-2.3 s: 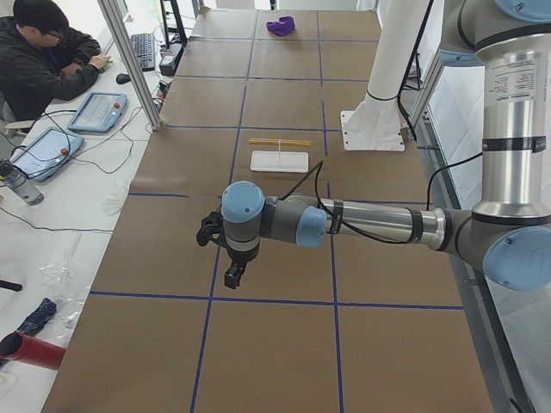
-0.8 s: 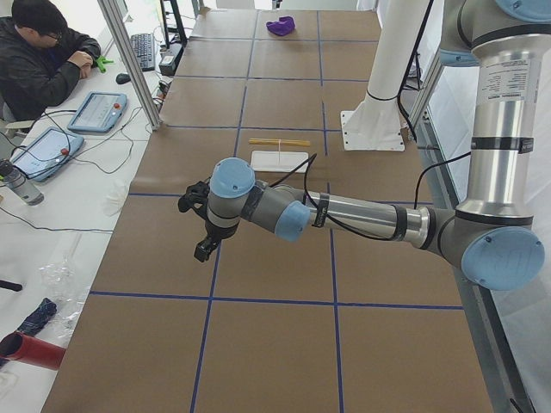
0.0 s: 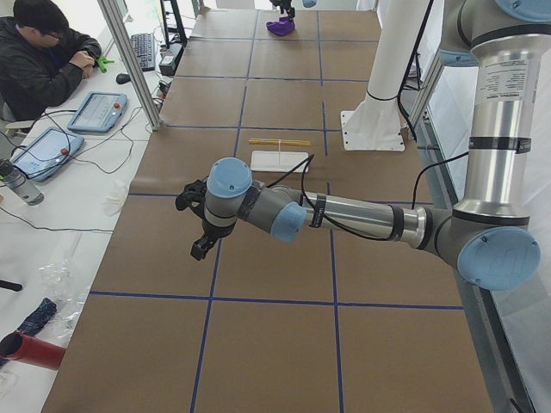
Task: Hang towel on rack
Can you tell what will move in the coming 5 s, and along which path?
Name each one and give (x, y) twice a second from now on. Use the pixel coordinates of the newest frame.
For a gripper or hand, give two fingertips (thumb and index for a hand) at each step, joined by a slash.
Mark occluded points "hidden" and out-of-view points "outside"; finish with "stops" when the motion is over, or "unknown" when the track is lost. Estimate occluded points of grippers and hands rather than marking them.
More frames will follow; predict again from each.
purple towel: (281, 26) (281, 26) (276, 26) (269, 28) (253, 35) (237, 42) (244, 55) (250, 69) (249, 86) (256, 90) (258, 92)
human hand on the right: (90, 59)/(93, 64) (91, 59)/(96, 64) (84, 66)/(86, 72) (78, 71)/(76, 79) (78, 71)/(76, 79) (78, 71)/(77, 79) (78, 71)/(77, 79) (78, 71)/(77, 79) (80, 71)/(80, 78) (101, 63)/(107, 70) (104, 64)/(108, 70)
robot's left gripper: (202, 255)/(223, 233) (202, 254)/(223, 232) (202, 254)/(223, 232) (201, 253)/(223, 231) (192, 240)/(215, 219) (187, 204)/(206, 184) (209, 160)/(214, 136) (239, 118)/(232, 97) (258, 105)/(248, 87) stops
robot's right gripper: (289, 24)/(282, 16) (292, 30)/(284, 23) (289, 30)/(286, 28) (271, 22)/(270, 22) (249, 17)/(248, 17) (240, 33)/(239, 32) (241, 52)/(240, 52) (251, 65)/(250, 64) (258, 74)/(257, 74) (267, 78)/(266, 77) (269, 78)/(268, 78)

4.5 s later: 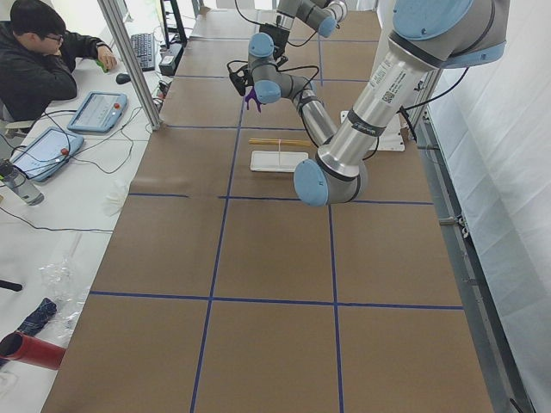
purple towel: (257, 90) (258, 92) (258, 93) (258, 93) (259, 101) (261, 112) (263, 123) (263, 136) (263, 146) (265, 149) (267, 152)
robot's left gripper: (261, 103)/(250, 86) (261, 102)/(251, 86) (257, 97)/(255, 94) (256, 96)/(256, 95) (256, 96)/(256, 95) (257, 97)/(256, 97) (262, 110)/(262, 110) (264, 134)/(264, 133) (263, 156)/(263, 156) (262, 165)/(262, 155) (248, 186)/(255, 166)
robot's right gripper: (267, 78)/(266, 77) (269, 79)/(268, 78) (269, 79)/(268, 78) (269, 78)/(268, 78) (270, 78)/(265, 76) (272, 74)/(258, 65) (264, 63)/(253, 53) (252, 44)/(245, 35) (249, 28)/(240, 20) (250, 24)/(242, 16) (257, 12)/(252, 4)

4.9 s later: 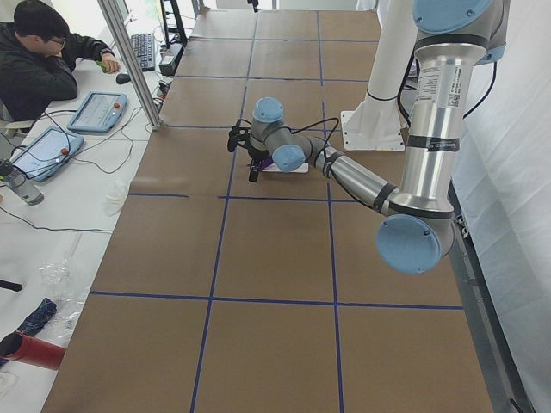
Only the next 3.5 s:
robot's left gripper: (251, 182)/(256, 162) (221, 229)/(236, 210) (223, 267)/(236, 243) (239, 288)/(246, 259) (236, 282)/(243, 252) stops
robot's right gripper: (256, 14)/(250, 6) (269, 5)/outside (271, 5)/outside (266, 8)/(265, 0) stops

